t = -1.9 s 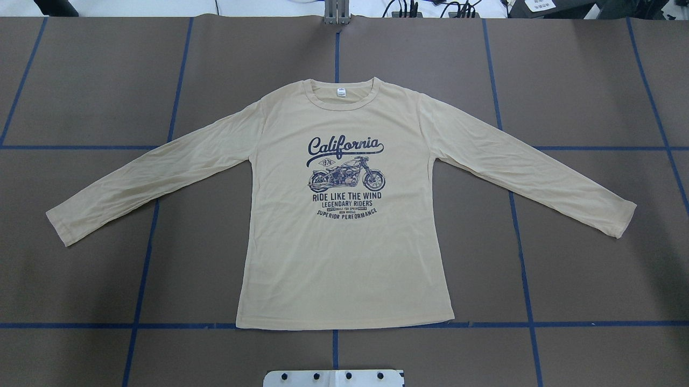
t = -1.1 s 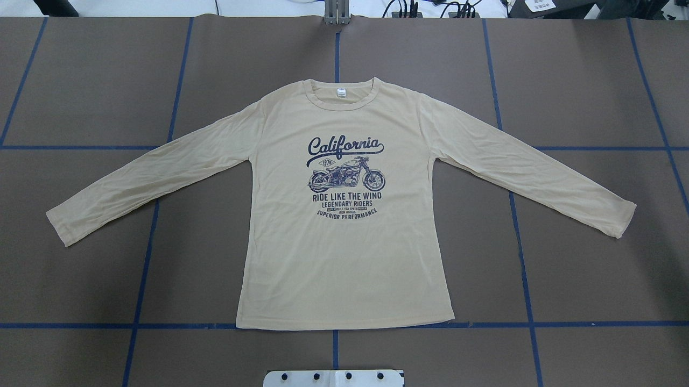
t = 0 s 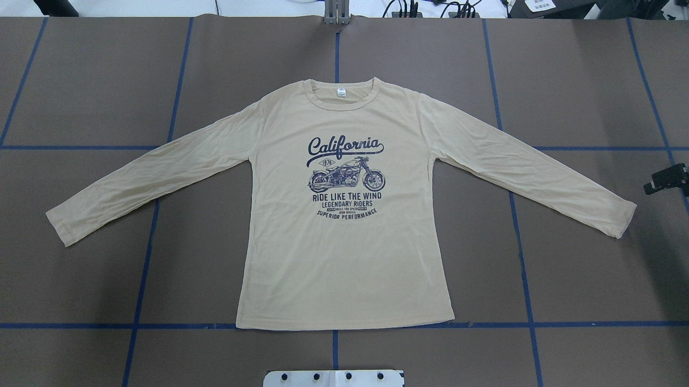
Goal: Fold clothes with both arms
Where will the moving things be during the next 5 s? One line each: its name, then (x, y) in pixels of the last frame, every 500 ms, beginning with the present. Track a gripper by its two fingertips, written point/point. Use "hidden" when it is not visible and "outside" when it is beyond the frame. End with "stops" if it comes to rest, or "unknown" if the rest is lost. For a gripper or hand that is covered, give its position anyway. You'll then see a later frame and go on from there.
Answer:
cream long-sleeve shirt: (342, 202) (342, 202) (342, 202) (342, 202) (342, 202) (340, 201) (331, 202) (323, 203) stops
robot's right gripper: (647, 191)/(683, 193) (628, 198)/(663, 203) (623, 205)/(658, 210) (624, 207)/(646, 210) (623, 202)/(624, 202) (584, 169)/(584, 169) (452, 135)/(452, 135) (350, 88)/(351, 88) (281, 84)/(281, 84) (251, 100)/(252, 100) (242, 99)/(243, 99)

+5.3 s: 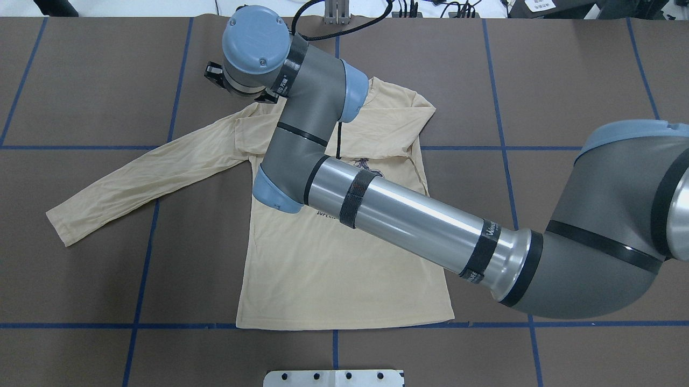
robot's left gripper: outside outside outside/(22, 191) (8, 201)/(39, 211) (25, 201)/(50, 208) (38, 207)/(57, 213) (41, 210)/(57, 215) (42, 211)/(57, 216) (43, 211)/(57, 216) (45, 212)/(58, 216) (52, 214)/(53, 214)
robot's right gripper: (236, 93)/(245, 96) (215, 81)/(251, 98) (249, 93)/(289, 114) (305, 97)/(344, 119) (323, 103)/(361, 125) (327, 106)/(365, 127) stops

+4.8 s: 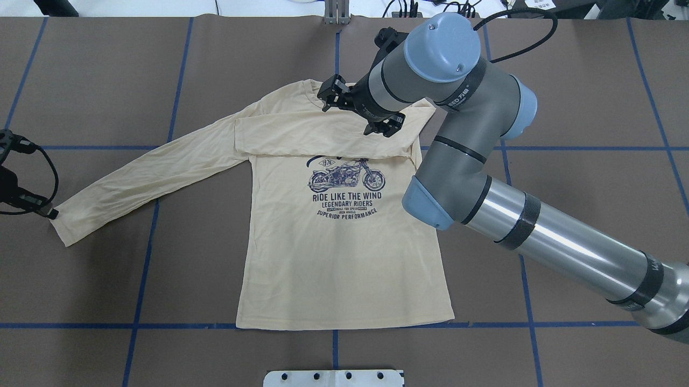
cream long-sleeve shirt: (319, 204) (319, 204) (324, 204) (333, 205) (338, 206) stops
robot's left gripper: (48, 213)/(57, 216) (56, 212)/(57, 212) (103, 182)/(104, 182) (242, 154)/(242, 154) (339, 109)/(340, 109) (397, 126)/(397, 126) (409, 147)/(410, 147) (425, 138)/(425, 138) (428, 138)/(432, 136) (413, 142)/(444, 124) (350, 154)/(381, 139)
robot's right gripper: (326, 109)/(364, 130) (328, 109)/(366, 130) (374, 114)/(411, 135) (484, 115)/(521, 130) (564, 136)/(602, 144) (572, 140)/(610, 147) (572, 141)/(611, 148) (575, 143)/(612, 150) (579, 146)/(617, 154) (570, 145)/(608, 157) (495, 183)/(533, 201)

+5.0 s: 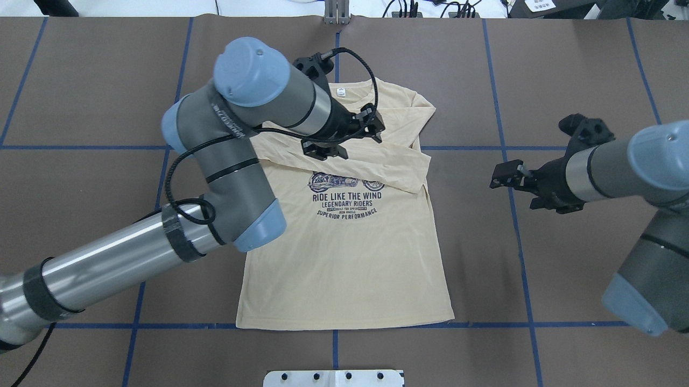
robot's left gripper: (345, 154)/(376, 140) (280, 159)/(311, 149) (272, 161)/(303, 151) (272, 161)/(302, 151) (272, 162)/(302, 152) (271, 162)/(302, 152) (268, 164)/(299, 154) (246, 216)/(276, 204) (229, 290)/(258, 277) (231, 322)/(258, 310) (232, 326)/(257, 315)
robot's right gripper: (492, 186)/(529, 205) (447, 263)/(483, 285) (435, 295)/(469, 316) (429, 302)/(461, 322) (431, 304)/(460, 322) (437, 306)/(455, 318) (447, 311)/(447, 311) stops

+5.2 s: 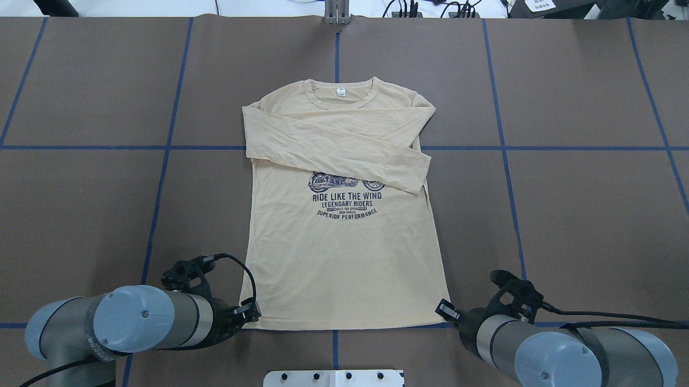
cream long-sleeve shirt: (342, 209) (342, 209) (341, 212) (343, 237) (343, 216) (342, 194) (341, 176) (340, 169) (341, 167) stops
robot's left gripper: (233, 326)/(256, 316) (241, 323)/(247, 320) (236, 332)/(237, 331) (228, 345)/(228, 344) (228, 323)/(229, 323) (233, 218)/(233, 218) (226, 153)/(227, 153) (233, 129)/(234, 128) (243, 124)/(243, 124) (247, 118)/(247, 118) (248, 117)/(248, 117)
robot's right gripper: (448, 315)/(448, 315) (448, 315)/(448, 315) (448, 321)/(448, 321) (457, 352)/(457, 352) (462, 327)/(462, 327) (447, 241)/(447, 242) (447, 170)/(447, 170) (443, 138)/(443, 138) (431, 129)/(431, 130) stops

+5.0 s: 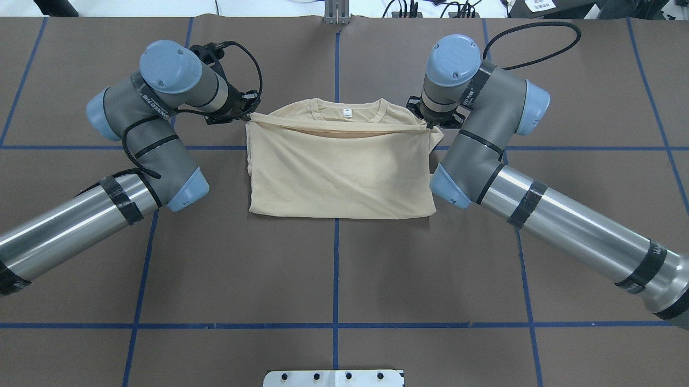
cream long-sleeve shirt: (342, 163) (343, 162) (343, 161) (343, 161) (343, 161) (343, 161) (343, 161) (343, 161) (345, 163) (355, 178) (360, 186)
robot's left gripper: (248, 117)/(248, 117) (247, 118)/(249, 117) (246, 115)/(251, 113) (241, 97)/(250, 92) (228, 91)/(248, 81) (215, 86)/(236, 76) (211, 88)/(230, 77) (209, 88)/(228, 78) (210, 90)/(229, 80) (213, 91)/(232, 81) (219, 102)/(238, 91)
robot's right gripper: (431, 125)/(431, 125) (433, 119)/(433, 120) (421, 109)/(437, 115) (413, 94)/(448, 111) (435, 139)/(465, 167) (424, 193)/(451, 222) (423, 198)/(448, 225) (424, 194)/(444, 217) (427, 201)/(433, 208) (433, 222)/(434, 223) (435, 311)/(435, 312)

